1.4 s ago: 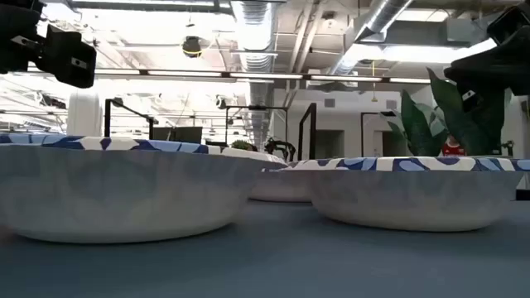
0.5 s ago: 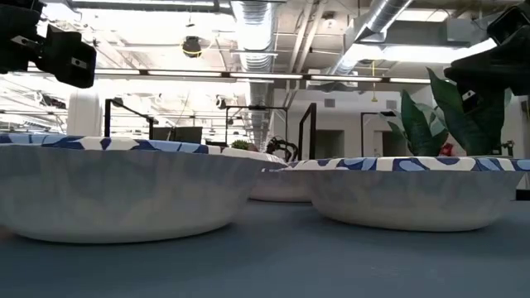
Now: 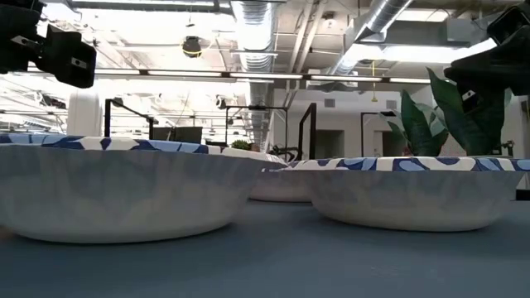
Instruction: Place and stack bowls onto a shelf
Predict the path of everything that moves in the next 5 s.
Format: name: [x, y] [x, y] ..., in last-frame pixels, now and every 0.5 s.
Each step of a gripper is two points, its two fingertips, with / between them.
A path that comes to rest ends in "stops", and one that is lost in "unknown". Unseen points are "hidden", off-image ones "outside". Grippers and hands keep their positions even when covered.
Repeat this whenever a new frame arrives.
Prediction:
robot's left gripper: [76, 36]/[36, 16] [76, 36]/[36, 16] [119, 32]/[107, 3] [126, 53]/[120, 27] [119, 11]/outside outside outside outside outside outside outside
robot's right gripper: [448, 72]/[441, 79] [449, 72]/[441, 79] [447, 57]/[440, 65] [430, 48]/[427, 59] [425, 1]/[422, 11] outside [244, 28]/[249, 34] [214, 130]/[233, 141] [214, 167]/[233, 174] [224, 177]/[230, 179] [216, 143]/[217, 143]

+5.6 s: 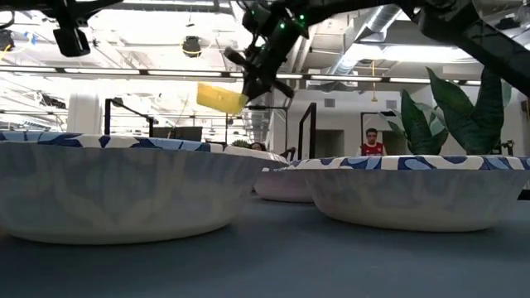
yellow plastic bowl: [221, 99] [219, 143] hidden hidden hidden hidden hidden hidden hidden hidden hidden
robot's left gripper: outside outside [125, 4]/outside [126, 7]/outside [126, 26]/[124, 3] [126, 29]/[125, 6] [142, 10]/outside [185, 11]/[185, 11] [200, 101]/[200, 101] [198, 141]/[198, 141] [194, 147]/[194, 147]
robot's right gripper: [240, 109]/[241, 110] [237, 149]/[238, 149] [230, 141]/[239, 145] [224, 85]/[228, 87] [213, 98]/[214, 99] [212, 125]/[213, 125] [239, 89]/[241, 89] [272, 26]/[274, 28] [282, 19]/[285, 22] stops

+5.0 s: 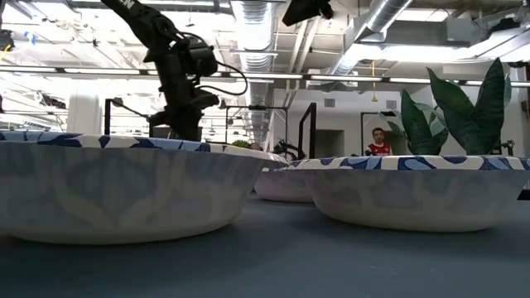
green plastic bowl: hidden hidden hidden hidden hidden hidden hidden hidden [153, 104] [188, 93] [215, 110]
robot's left gripper: [194, 147]/[194, 147] [203, 104]/[203, 104] [155, 2]/[156, 1] [127, 4]/outside [123, 16]/[129, 6] [122, 18]/[127, 8] stops
robot's right gripper: [282, 23]/[285, 25] [277, 34]/[279, 37] [200, 36]/[205, 40] [169, 119]/[171, 114] [136, 143]/[135, 131] [149, 150]/[148, 140] [143, 177]/[142, 165] [153, 180]/[152, 174] [151, 145]/[151, 145] [189, 71]/[189, 71] [221, 122]/[220, 121]

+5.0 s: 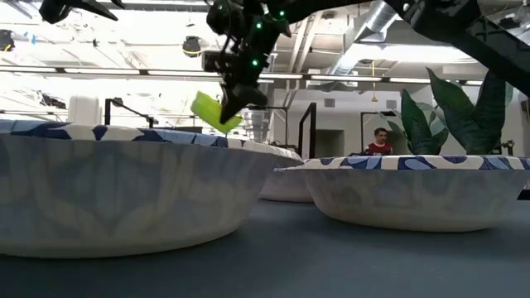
green plastic bowl: [215, 113] [211, 120] [210, 123] hidden hidden hidden hidden hidden hidden hidden hidden
robot's left gripper: [120, 21]/[126, 11] [118, 23]/[124, 15] [118, 23]/[124, 15] [118, 23]/[124, 15] [118, 23]/[124, 14] [77, 29]/[84, 17] [99, 40]/[105, 29] [104, 46]/[106, 35] [93, 66]/[92, 44] [59, 110]/[51, 99] [45, 158]/[38, 154]
robot's right gripper: [221, 124]/[221, 124] [217, 130]/[216, 130] [215, 131]/[214, 129] [221, 135]/[220, 131] [221, 118]/[220, 114] [219, 70]/[221, 71] [254, 15]/[256, 20] [277, 0]/[279, 7] stops

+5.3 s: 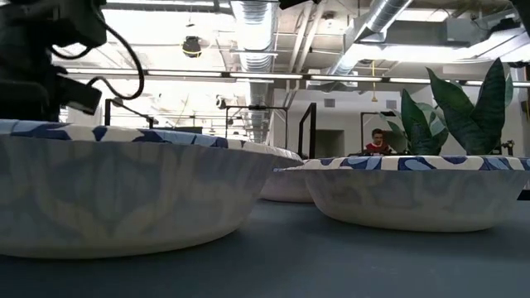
orange plastic bowl: hidden hidden hidden [110, 102] [163, 39] [184, 9] [200, 5] [207, 4] [216, 9] [229, 25] [233, 48]
robot's left gripper: [30, 175]/[26, 174] [39, 178]/[39, 178] [67, 152]/[67, 152] [110, 105]/[110, 105] [155, 26]/[155, 26] [167, 3]/[167, 3] outside outside outside outside outside
robot's right gripper: [277, 0]/[279, 8] [277, 0]/[279, 8] [277, 0]/[279, 8] outside/[279, 8] outside outside outside outside outside [246, 27]/[246, 28] [249, 52]/[249, 52]

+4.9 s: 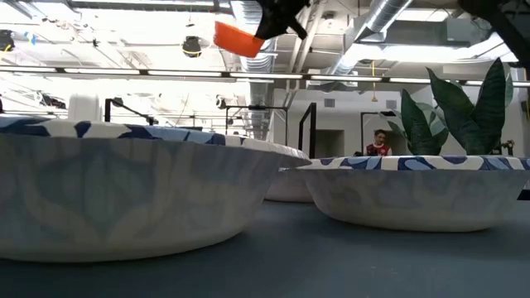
orange plastic bowl: [238, 40] [215, 75] [208, 94] [213, 113] [215, 122] [216, 123] [216, 123] [214, 129] [214, 134] hidden hidden
robot's left gripper: outside outside outside outside outside outside outside outside outside outside [151, 21]/[159, 10]
robot's right gripper: [251, 44]/[252, 44] [227, 83]/[228, 84] [223, 93]/[223, 93] [224, 117]/[225, 117] [229, 122]/[230, 123] [232, 124]/[233, 124] [231, 123]/[232, 123] [230, 130]/[231, 131] [229, 134]/[229, 134] [226, 132]/[232, 136] [242, 56]/[247, 63]

